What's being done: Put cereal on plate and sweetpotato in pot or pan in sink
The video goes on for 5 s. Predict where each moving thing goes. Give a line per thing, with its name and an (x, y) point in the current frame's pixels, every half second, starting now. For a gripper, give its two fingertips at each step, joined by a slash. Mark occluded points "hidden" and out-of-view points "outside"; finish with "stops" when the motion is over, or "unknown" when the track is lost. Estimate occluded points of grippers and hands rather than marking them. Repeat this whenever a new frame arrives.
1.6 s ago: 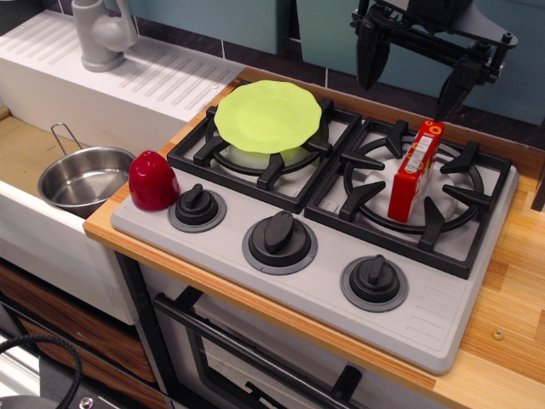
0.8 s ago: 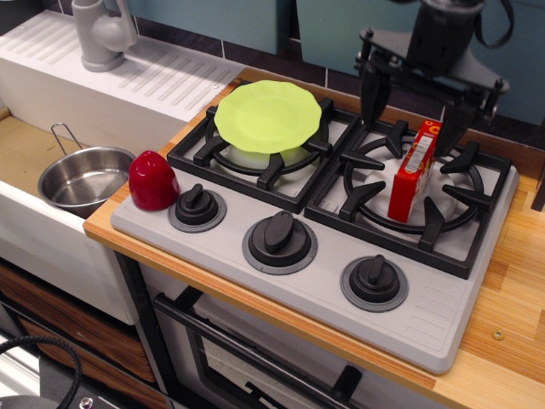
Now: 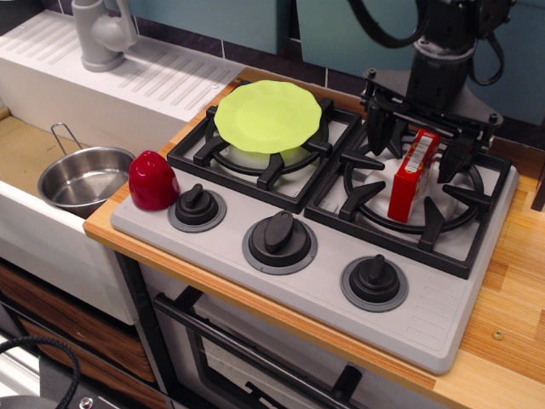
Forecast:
red cereal box: (416, 170) (408, 169) (401, 158) (392, 130) (370, 98) (333, 82) (288, 84) (267, 85) (262, 105) (269, 117) (269, 117)
black robot gripper: (376, 153)/(445, 182) (379, 161)/(427, 183) (380, 156)/(415, 174) (374, 127)/(409, 145) (352, 92)/(384, 111) (311, 74)/(339, 93) (262, 75)/(290, 94) (244, 76)/(271, 94) (230, 77)/(267, 100) (231, 62)/(278, 89) (249, 37)/(297, 66)

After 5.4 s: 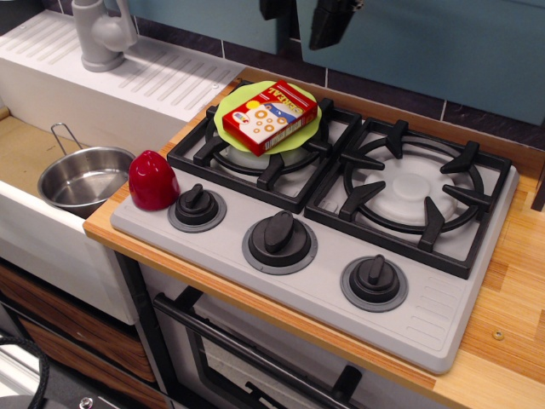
black robot gripper: (270, 19)/(318, 49) (253, 31)/(301, 59) (177, 38)/(223, 69) (160, 76)/(207, 107) (128, 99)/(175, 130) (120, 108)/(166, 139) (112, 117)/(158, 147) (112, 137)/(163, 162) (118, 154)/(168, 177) (114, 181)/(164, 204) (114, 195)/(160, 214)

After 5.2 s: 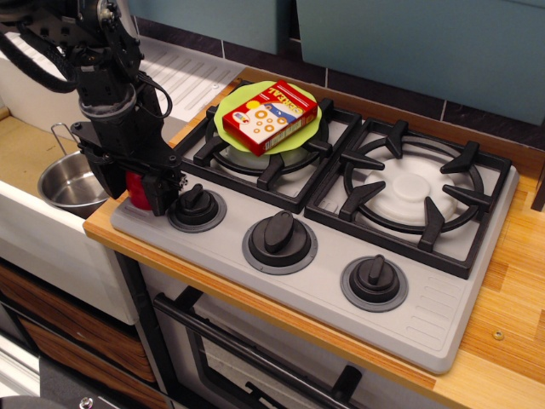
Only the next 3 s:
dark red toy sweet potato: (149, 181) (138, 148) (118, 123) (100, 129) (89, 154) (87, 171) (89, 172)
black robot gripper: (116, 198)/(158, 216) (104, 160)/(143, 180) (87, 135)/(121, 154) (71, 143)/(101, 161) (57, 167)/(88, 185) (44, 174)/(80, 193) (40, 153)/(78, 173)

